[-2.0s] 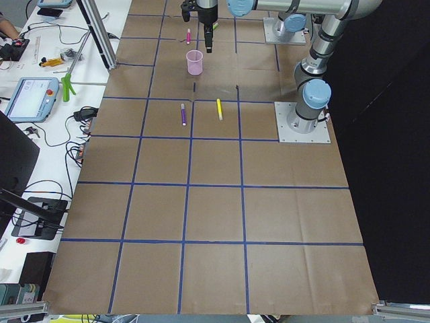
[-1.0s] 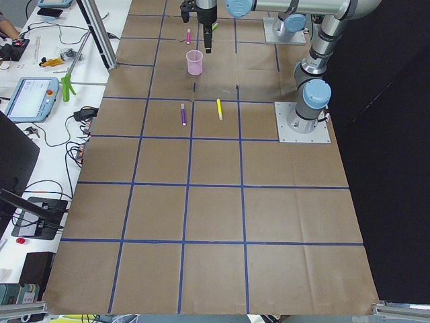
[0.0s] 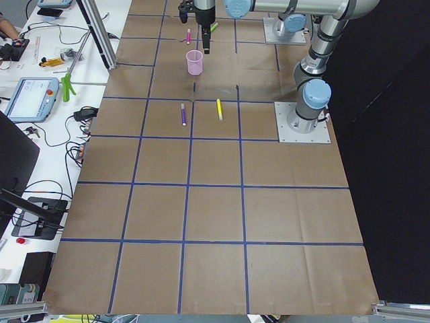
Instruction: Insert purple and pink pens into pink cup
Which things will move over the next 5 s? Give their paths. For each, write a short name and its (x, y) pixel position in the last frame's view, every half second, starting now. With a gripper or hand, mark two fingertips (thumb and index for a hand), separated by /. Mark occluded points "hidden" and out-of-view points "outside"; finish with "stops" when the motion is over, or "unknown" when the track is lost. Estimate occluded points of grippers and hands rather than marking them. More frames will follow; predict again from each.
robot's left gripper: (207, 54)/(207, 40) (206, 54)/(206, 40) (205, 55)/(205, 41) (198, 65)/(198, 51) (187, 72)/(191, 57) (179, 74)/(188, 60) (178, 74)/(188, 60) (180, 71)/(187, 57) (179, 73)/(187, 59) (167, 85)/(181, 74) (162, 93)/(178, 86)
robot's right gripper: outside outside (204, 1)/outside (207, 6)/(193, 1) (203, 15)/(189, 12) (196, 24)/(183, 22) (195, 29)/(181, 28) (195, 33)/(182, 33) stops

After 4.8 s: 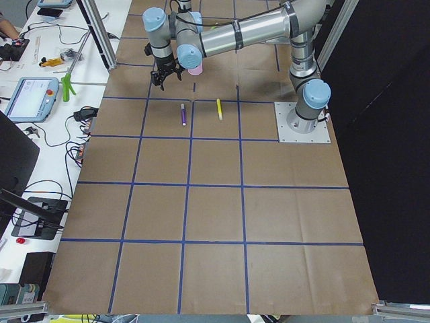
robot's left gripper: (164, 89)/(180, 80) (162, 95)/(179, 89) (166, 101)/(183, 96) (169, 105)/(186, 101) (174, 107)/(191, 105) (178, 113)/(194, 111) (179, 116)/(195, 115) (180, 116)/(197, 115) (179, 117)/(195, 116) (179, 117)/(195, 116) (181, 117)/(191, 117)

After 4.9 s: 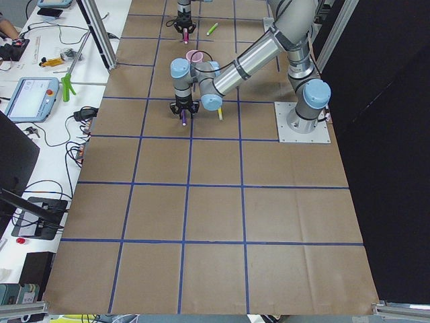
purple pen: (183, 114) (183, 114) (183, 114) (184, 110) (185, 101) (182, 89) (183, 83) (185, 79) stops
pink pen: (185, 36) (184, 32) (182, 29) (181, 23) (181, 18) hidden hidden (194, 44) (195, 48) (196, 53) (196, 56)
human hand: (19, 38)/(17, 41) (19, 38)/(17, 41) (19, 38)/(17, 41) (15, 35)/(12, 39) (7, 32)/(4, 37) (5, 32)/(3, 36) outside outside outside outside outside
robot's left gripper: (181, 117)/(192, 117) (183, 118)/(189, 117) (184, 118)/(187, 117) (182, 114)/(185, 114) (184, 104)/(188, 104) (181, 92)/(184, 91) (179, 85)/(183, 84) (183, 81)/(186, 80) stops
robot's right gripper: (189, 38)/(184, 38) (187, 37)/(185, 37) (185, 34)/(182, 33) (182, 28)/(179, 27) (184, 22)/(181, 21) (186, 20)/(182, 19) (189, 31)/(186, 30) (194, 49)/(191, 49) (197, 57)/(194, 57) stops

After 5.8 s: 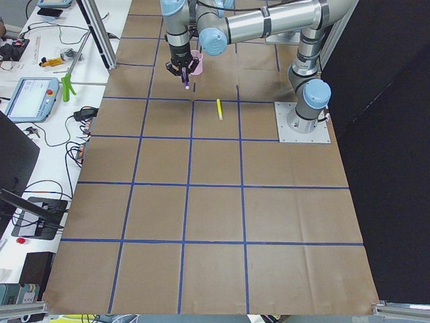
purple pen: (186, 79) (185, 75) (184, 72) (184, 61) (185, 49) (187, 47) (190, 46) (190, 45) (188, 46) (186, 46) (183, 45)
robot's left gripper: (184, 81)/(187, 81) (184, 82)/(187, 81) (183, 77)/(187, 77) (182, 68)/(185, 68) (182, 55)/(186, 56) (188, 47)/(191, 48) (188, 44)/(191, 45) (187, 40)/(190, 42) (186, 40)/(188, 42) (182, 45)/(185, 47) (177, 44)/(179, 46)
robot's right gripper: (200, 53)/(187, 50) (197, 35)/(183, 31) (198, 14)/(189, 6) (202, 0)/outside outside outside stops

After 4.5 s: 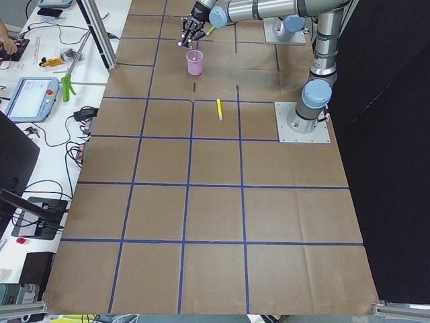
purple pen: (186, 46) (183, 46) (180, 45) (178, 44) (179, 42) (181, 44) (184, 49) (186, 52) (188, 54) (190, 57) (192, 59)
robot's left gripper: (182, 45)/(185, 47) (177, 44)/(179, 46) (175, 46)/(177, 48) (173, 39)/(175, 41) (175, 38)/(177, 40) (178, 44)/(179, 46) (181, 48)/(183, 50) (183, 51)/(185, 53) (185, 53)/(186, 55) (185, 51)/(187, 53) (184, 45)/(190, 52)

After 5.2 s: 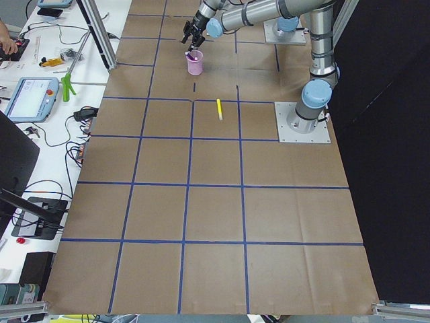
robot's left gripper: (183, 43)/(189, 51) (180, 36)/(186, 44) (180, 35)/(191, 43) (188, 37)/(207, 44) (192, 47)/(208, 44) (201, 50)/(209, 40) (213, 61)/(215, 47) (229, 59)/(229, 44) (218, 54)/(218, 40) (208, 53)/(209, 40) (207, 52)/(209, 39)

